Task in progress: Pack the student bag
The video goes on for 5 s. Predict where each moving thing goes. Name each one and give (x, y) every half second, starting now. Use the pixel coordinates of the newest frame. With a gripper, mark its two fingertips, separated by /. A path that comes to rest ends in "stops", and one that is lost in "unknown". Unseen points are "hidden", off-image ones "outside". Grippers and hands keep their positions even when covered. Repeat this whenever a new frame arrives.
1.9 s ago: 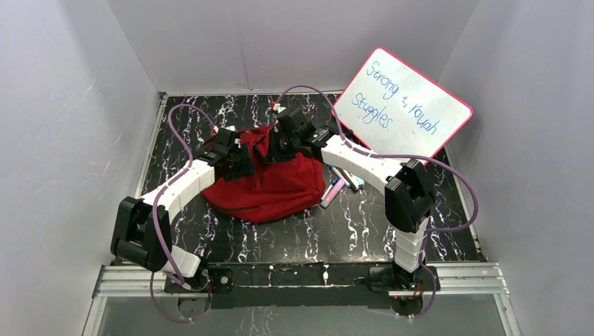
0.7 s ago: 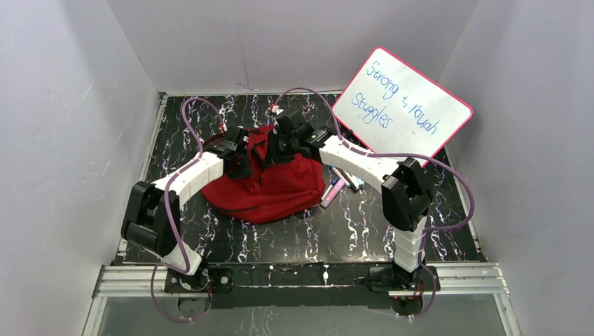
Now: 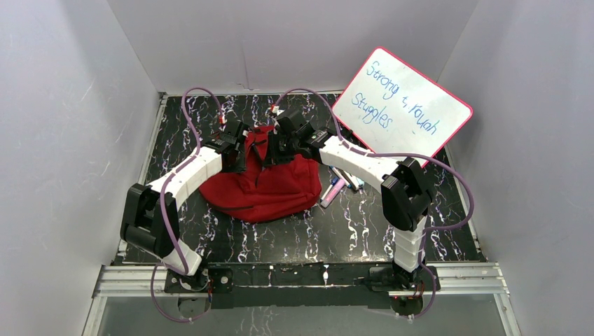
pink highlighter: (333, 193) (333, 193) (333, 193) (333, 193) (333, 193) (333, 193) (335, 195) (339, 199) (320, 187) (302, 176) (295, 173)
robot's left gripper: (229, 170)/(236, 169) (225, 164)/(229, 164) (226, 159)/(235, 157) (226, 165)/(235, 163) (229, 166)/(238, 164) (230, 167)/(239, 165) (231, 169)/(239, 166) (237, 170)/(246, 167) (267, 166)/(279, 159) (282, 169)/(294, 162) (286, 171)/(295, 166)
robot's right gripper: (264, 165)/(264, 165) (264, 166)/(266, 166) (268, 166)/(278, 165) (319, 171)/(335, 172) (328, 184)/(344, 188) (330, 189)/(345, 193) (332, 195)/(342, 198) (337, 200)/(344, 201) (313, 180)/(319, 181) (296, 178)/(301, 177) (291, 176)/(296, 175)

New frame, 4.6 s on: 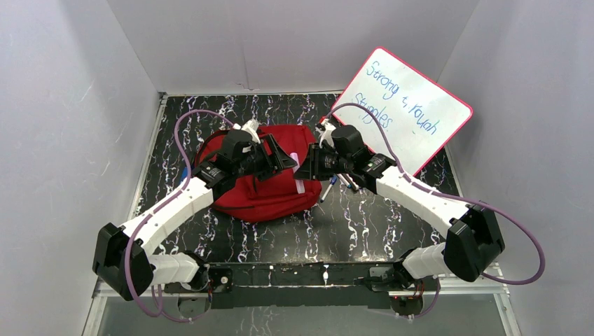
pink highlighter: (297, 173) (295, 173) (292, 173) (276, 170) (238, 168) (214, 168) (212, 175) (212, 180) (220, 173) (228, 167) (231, 166)
robot's left gripper: (283, 170)/(295, 163) (288, 170)/(295, 167) (292, 169)/(294, 167) (274, 166)/(277, 165) (231, 161)/(234, 160) (212, 166)/(214, 164) (204, 172)/(207, 170) (208, 176)/(210, 175) (229, 167)/(231, 166) (227, 162)/(229, 160) (224, 167)/(226, 166)
robot's right gripper: (294, 176)/(299, 176) (291, 176)/(296, 175) (289, 175)/(297, 174) (297, 161)/(320, 160) (318, 158)/(345, 153) (277, 159)/(303, 150) (251, 175)/(275, 164) (262, 170)/(275, 164) (259, 166)/(263, 164) (249, 167)/(268, 159) (255, 167)/(264, 163)

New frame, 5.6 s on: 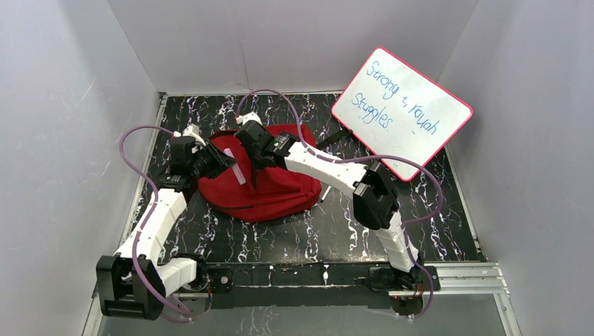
pink highlighter: (235, 166) (239, 159) hidden hidden hidden (262, 162) hidden hidden hidden hidden hidden
robot's left gripper: (232, 162)/(234, 160) (236, 155)/(237, 153) (255, 159)/(256, 158) (269, 165)/(270, 164) (261, 170)/(269, 165) (248, 167)/(257, 162) (232, 174)/(243, 169) stops
robot's right gripper: (258, 162)/(258, 162) (257, 162)/(257, 162) (257, 160)/(257, 160) (260, 158)/(260, 158) (262, 158)/(262, 158) (262, 159)/(262, 159) (260, 160)/(265, 158) (309, 168)/(318, 168) (338, 181)/(345, 182) (327, 184)/(337, 185) (326, 187)/(336, 188)

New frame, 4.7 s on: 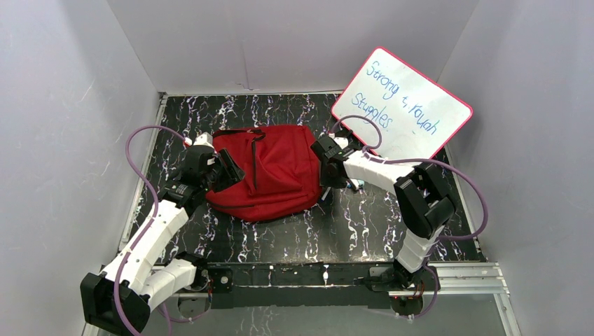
white pen with dark blue cap: (329, 189) (330, 189) (332, 188) (326, 177) (313, 171) (301, 165) (299, 164) (297, 162) (288, 170) (248, 169) (220, 168)
robot's left gripper: (232, 178)/(243, 173) (232, 178)/(243, 173) (233, 178)/(243, 173) (244, 168)/(254, 162) (275, 161)/(284, 156) (293, 162)/(302, 158) (296, 160)/(301, 158) (298, 157)/(298, 157) (287, 164)/(288, 163) (229, 160)/(230, 159) (218, 163)/(219, 162)
robot's right gripper: (326, 185)/(336, 186) (327, 189)/(334, 190) (333, 193)/(335, 194) (326, 178)/(327, 178) (307, 172)/(308, 172) (301, 167)/(301, 167) (299, 165)/(299, 165) (297, 164)/(298, 164) (294, 164)/(315, 163) (310, 154)/(332, 155) (284, 152)/(304, 151)

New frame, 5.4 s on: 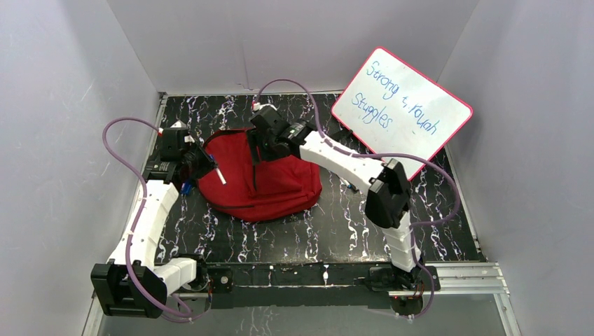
white pen with dark blue cap: (218, 170) (219, 174) (228, 166) (242, 160) hidden hidden hidden hidden hidden hidden hidden
robot's left gripper: (215, 165)/(216, 164) (216, 169)/(217, 168) (226, 164)/(227, 163) (239, 154)/(239, 153) (259, 162)/(259, 161) (266, 168)/(269, 165) (253, 168)/(260, 163) (223, 173)/(232, 166) stops
robot's right gripper: (254, 161)/(272, 156) (255, 167)/(268, 162) (262, 163)/(262, 163) (260, 161)/(260, 161) (259, 161)/(259, 161) (260, 162)/(260, 162) (260, 162)/(260, 162) (253, 165)/(265, 160) (313, 154)/(330, 151) (328, 174)/(340, 172) (334, 182)/(345, 180)

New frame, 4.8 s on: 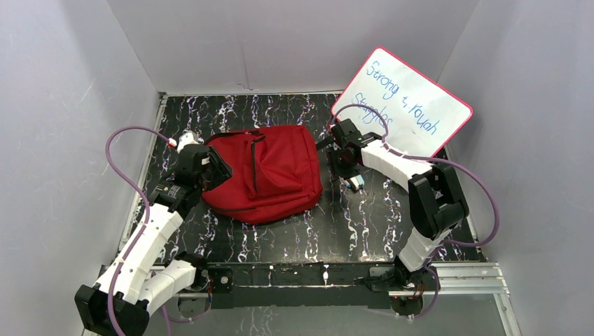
white marker with light blue cap: (339, 174) (339, 174) (339, 174) (339, 174) (302, 155) (277, 155) (268, 156) (260, 158) (237, 163) (212, 174) (214, 179)
robot's left gripper: (219, 175)/(229, 168) (219, 175)/(230, 169) (220, 175)/(230, 169) (224, 176)/(235, 170) (252, 158)/(262, 153) (262, 154)/(272, 148) (268, 154)/(275, 150) (271, 152)/(272, 151) (226, 159)/(227, 158) (210, 175)/(211, 174) (212, 178)/(214, 177)
robot's right gripper: (333, 180)/(344, 178) (337, 182)/(348, 179) (339, 182)/(349, 179) (344, 180)/(344, 180) (305, 162)/(306, 162) (278, 163)/(279, 163) (271, 163)/(271, 163) (268, 162)/(272, 162) (266, 162)/(280, 161) (243, 168)/(262, 160) (253, 170)/(267, 163)

